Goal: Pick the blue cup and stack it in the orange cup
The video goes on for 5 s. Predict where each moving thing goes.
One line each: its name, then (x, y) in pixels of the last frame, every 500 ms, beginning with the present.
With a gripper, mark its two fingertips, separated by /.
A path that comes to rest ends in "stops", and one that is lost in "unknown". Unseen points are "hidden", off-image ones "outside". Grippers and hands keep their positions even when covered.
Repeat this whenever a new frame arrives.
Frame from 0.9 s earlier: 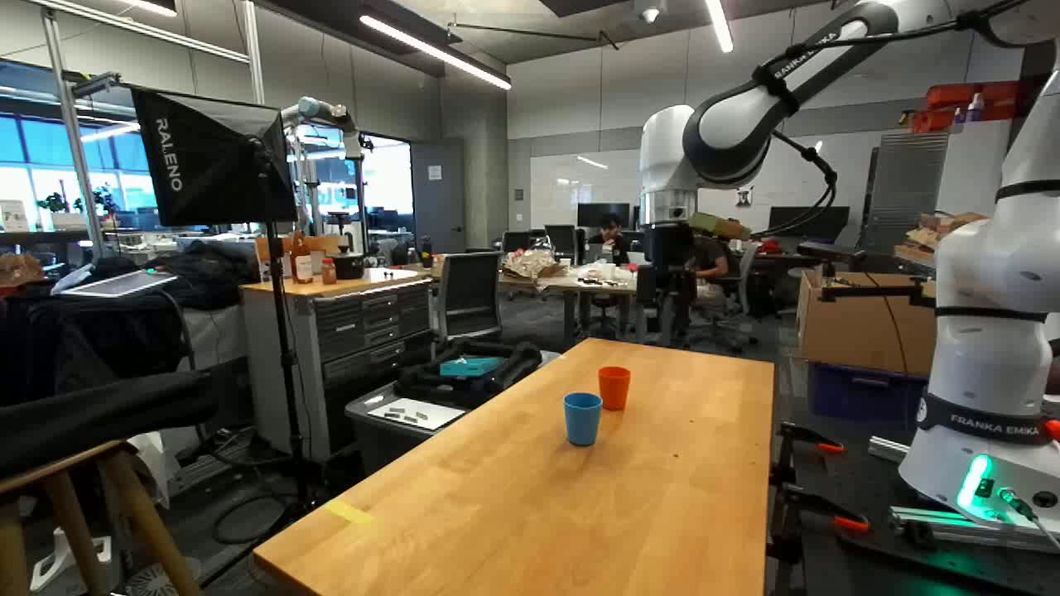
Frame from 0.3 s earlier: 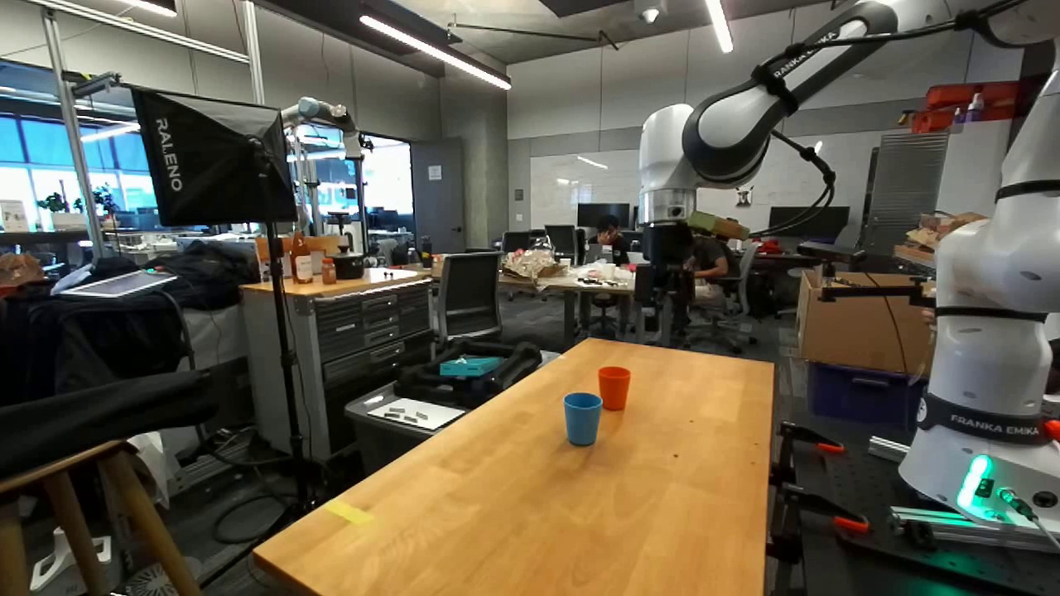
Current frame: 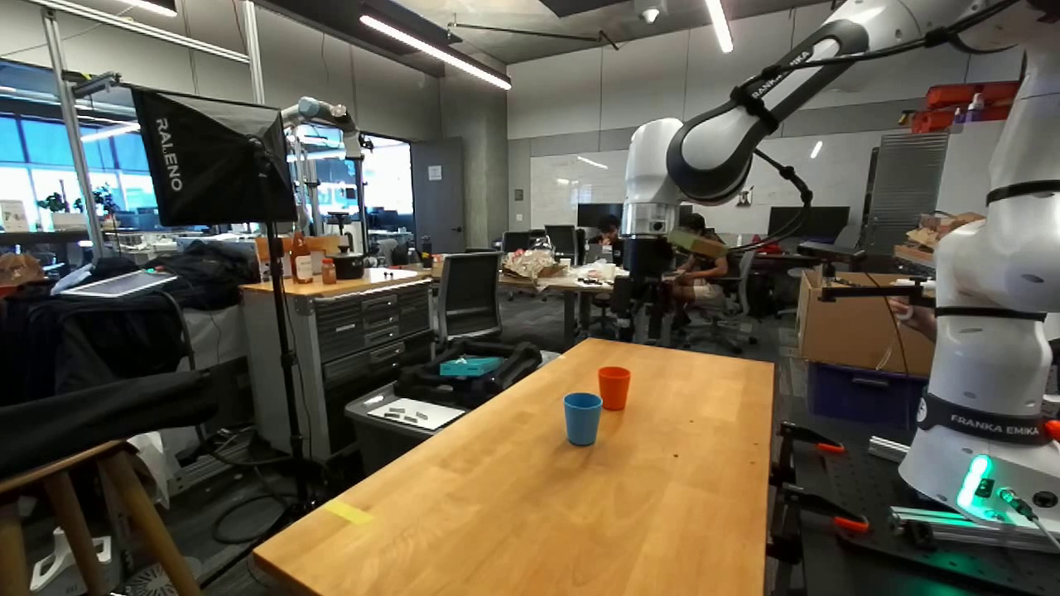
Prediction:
blue cup: (583, 419) (583, 419) (583, 419) (583, 419) (583, 419) (585, 419) (592, 416) (582, 397) (575, 351) (600, 328) (614, 338)
gripper: (654, 339)/(628, 343) (606, 358)/(581, 365) (586, 372)/(562, 382) (589, 384)/(567, 398) (595, 395)/(575, 409) (596, 413)/(587, 420) (591, 415)/(589, 417) (577, 399)/(576, 400) (571, 351)/(569, 352) (595, 328)/(593, 329) (609, 338)/(607, 339)

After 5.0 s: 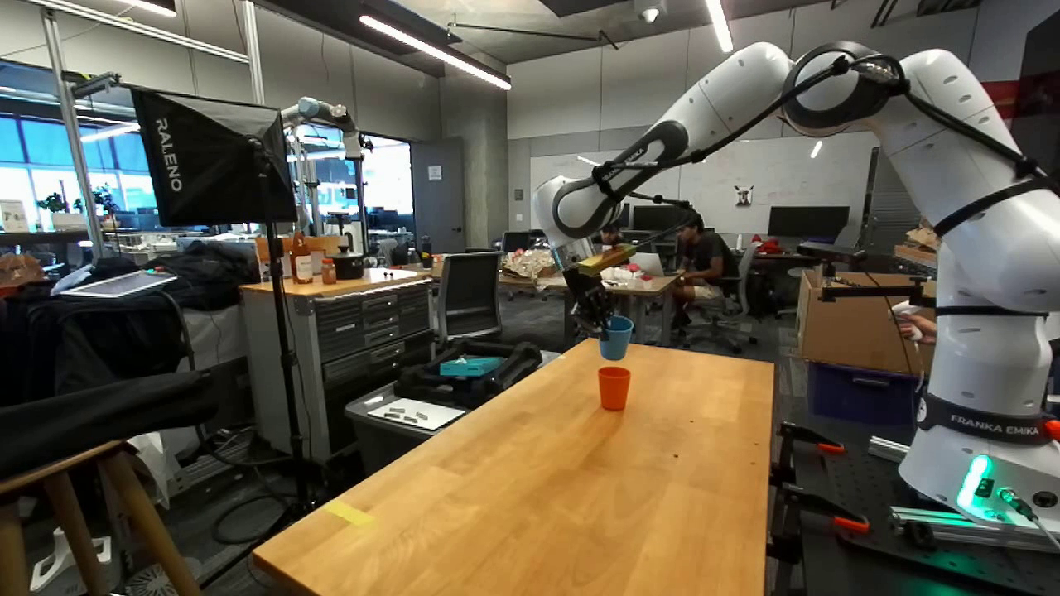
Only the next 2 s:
blue cup: (614, 338) (614, 360) (613, 379) stops
gripper: (609, 338)/(607, 339) (614, 351)/(612, 352) (617, 356)/(610, 361) (608, 347)/(586, 361) (566, 337)/(541, 345)

